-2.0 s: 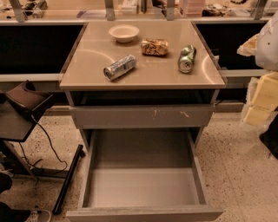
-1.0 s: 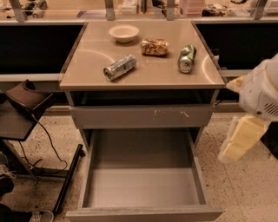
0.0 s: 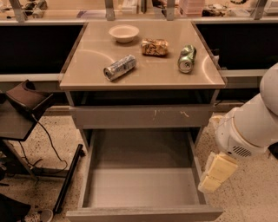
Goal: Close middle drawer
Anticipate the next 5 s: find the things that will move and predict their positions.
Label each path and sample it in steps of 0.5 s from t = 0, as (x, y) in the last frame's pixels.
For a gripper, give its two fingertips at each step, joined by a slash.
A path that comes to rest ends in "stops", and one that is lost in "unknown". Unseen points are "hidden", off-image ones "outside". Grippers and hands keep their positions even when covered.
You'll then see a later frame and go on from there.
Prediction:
robot gripper: (210, 120)/(203, 190) (210, 141)/(203, 206) (209, 162)/(202, 220) (208, 168)/(202, 220) (205, 183)/(200, 220) (202, 191)/(198, 220) (203, 196)/(198, 220) (201, 197)/(196, 220) (200, 199)/(196, 220) (200, 201)/(196, 220) (199, 208)/(196, 220)

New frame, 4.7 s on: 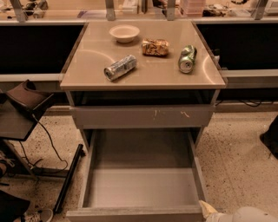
gray drawer: (144, 177) (144, 177) (144, 177) (144, 177) (144, 176) (144, 163) (143, 155) (143, 152) stops
robot gripper: (200, 201)/(196, 220) (199, 212)/(196, 220) (198, 220)/(196, 220) (191, 220)/(195, 220) (185, 218)/(192, 220) (188, 193)/(194, 220) (195, 182)/(199, 220) (196, 182)/(201, 220) (190, 182)/(198, 220) (186, 177)/(196, 218) (189, 166)/(195, 208)

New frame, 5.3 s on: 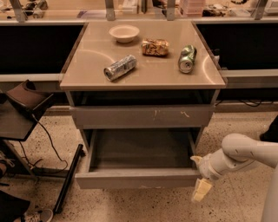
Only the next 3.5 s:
gray drawer: (143, 150) (143, 150) (143, 150) (143, 150) (143, 148) (142, 141) (142, 137) (142, 131)
robot gripper: (191, 158)/(195, 201) (189, 167)/(196, 211) (184, 183)/(195, 220) (181, 188)/(191, 220) (184, 180)/(189, 215) (184, 172)/(186, 209) (183, 162)/(182, 197) (182, 155)/(180, 189)

